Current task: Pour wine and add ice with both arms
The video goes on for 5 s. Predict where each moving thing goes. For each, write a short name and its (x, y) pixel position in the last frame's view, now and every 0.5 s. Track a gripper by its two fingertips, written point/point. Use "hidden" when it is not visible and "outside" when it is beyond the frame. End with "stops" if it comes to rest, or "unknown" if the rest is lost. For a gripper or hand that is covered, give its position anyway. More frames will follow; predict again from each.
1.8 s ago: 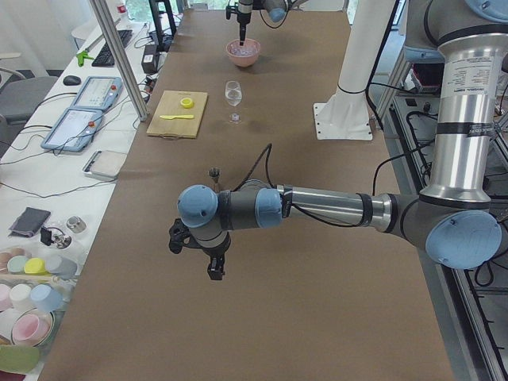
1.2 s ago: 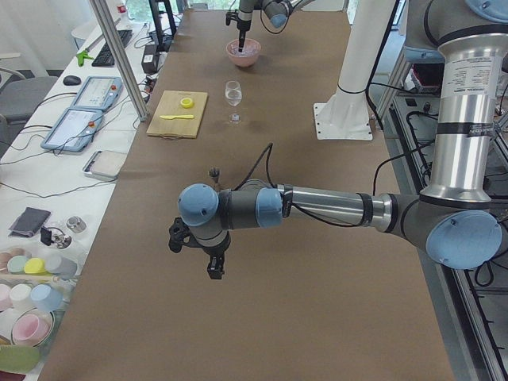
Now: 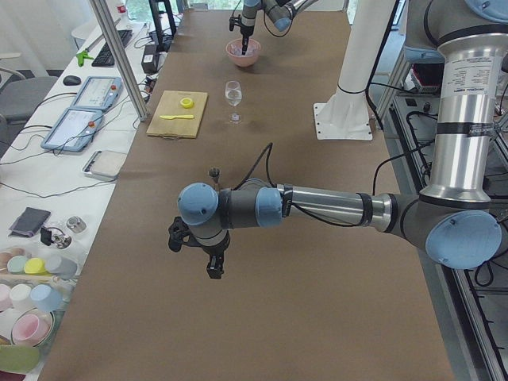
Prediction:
clear ice cube: (243, 54) (241, 50) (239, 55) (237, 62) (234, 68) (235, 76) (236, 83) (235, 90) (234, 97) stops
robot's left gripper: (220, 271)/(225, 242) (220, 271)/(225, 241) (219, 270)/(224, 241) (219, 270)/(224, 240) (219, 270)/(224, 240) (219, 271)/(224, 241) (221, 272)/(225, 242) (221, 272)/(225, 243) (221, 272)/(225, 243) (223, 274)/(226, 245) (222, 284)/(227, 255)
robot's right gripper: (242, 54)/(243, 49) (241, 50)/(241, 47) (233, 40)/(233, 37) (233, 50)/(233, 49) (233, 67)/(234, 66) (233, 78)/(234, 76) (235, 82)/(236, 79) (233, 82)/(234, 78) (232, 80)/(235, 72) (227, 57)/(229, 50) (223, 31)/(223, 23)

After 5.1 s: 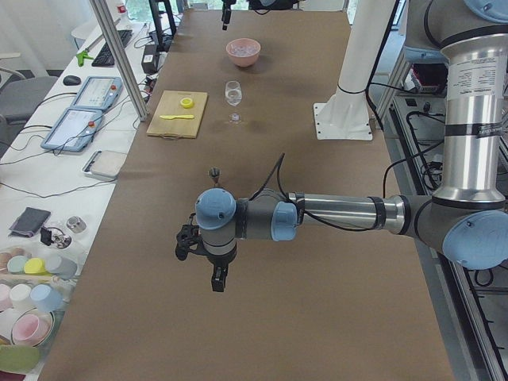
robot's left gripper: (221, 285)/(227, 256) (222, 289)/(228, 259) (227, 291)/(232, 262) (227, 292)/(232, 262) (227, 291)/(232, 262) (226, 290)/(231, 261) (224, 289)/(230, 260) (224, 288)/(230, 259) (226, 291)/(232, 261) stops
robot's right gripper: (223, 29)/(222, 21) (231, 10)/(228, 2) (253, 4)/outside outside outside outside (256, 3)/outside stops

